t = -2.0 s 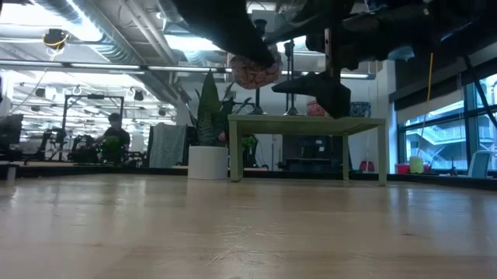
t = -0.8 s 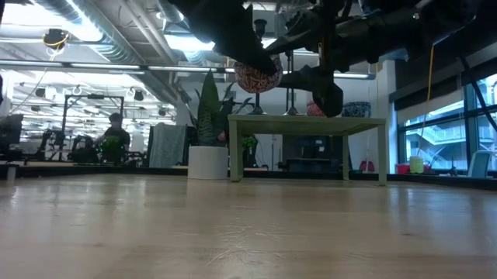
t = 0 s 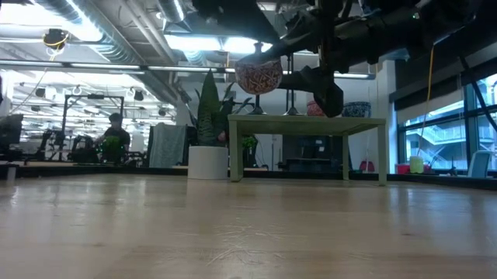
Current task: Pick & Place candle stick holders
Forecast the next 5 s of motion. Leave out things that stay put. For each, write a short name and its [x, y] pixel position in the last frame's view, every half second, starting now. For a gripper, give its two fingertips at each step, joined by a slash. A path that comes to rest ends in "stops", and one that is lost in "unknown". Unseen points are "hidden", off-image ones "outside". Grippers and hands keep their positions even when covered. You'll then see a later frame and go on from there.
small red-and-white patterned candle holder: [259, 74] [269, 53] hidden [369, 25] [374, 36] [360, 63] [352, 87] [344, 111] stops
robot's left gripper: [269, 41]/[276, 44] outside outside outside outside outside outside stops
robot's right gripper: [261, 60]/[267, 85] [270, 40]/[274, 67] outside [370, 14]/[375, 33] [375, 27]/[381, 43] [360, 54]/[367, 68] [350, 89]/[358, 101] [339, 107]/[347, 119] [338, 107]/[347, 120] [338, 107]/[348, 122] [335, 98]/[344, 112]

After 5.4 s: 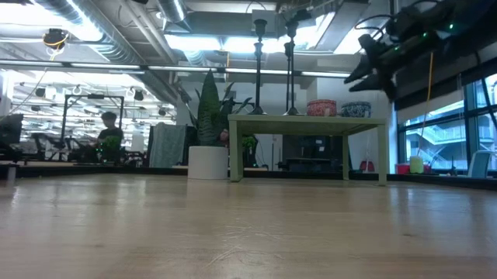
robot's left gripper: [146, 1]/outside [146, 1]/outside [146, 1]/outside [146, 1]/outside [145, 1]/outside [126, 6]/outside [119, 30]/[117, 19] [108, 54]/[107, 44] [109, 14]/outside [113, 3]/outside [127, 30]/[101, 18]
robot's right gripper: [342, 83]/[347, 90] [349, 96]/[349, 96] [350, 102]/[350, 102] [338, 110]/[338, 110] [339, 76]/[339, 76] [358, 11]/[358, 12] [369, 27]/[368, 27] [380, 40]/[380, 40] [386, 41]/[385, 42] [387, 40]/[386, 41] [387, 37]/[386, 38]

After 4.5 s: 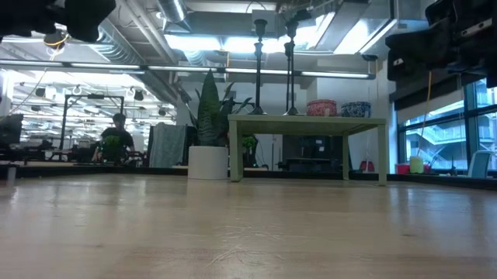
robot's left gripper: [113, 3]/outside [127, 30]/[101, 18] [133, 48]/[113, 35] stops
robot's right gripper: [387, 40]/[386, 41] [387, 37]/[386, 38] [377, 42]/[376, 43] [390, 44]/[390, 45] [398, 45]/[397, 46] [403, 50]/[403, 51] [405, 66]/[402, 68] stops

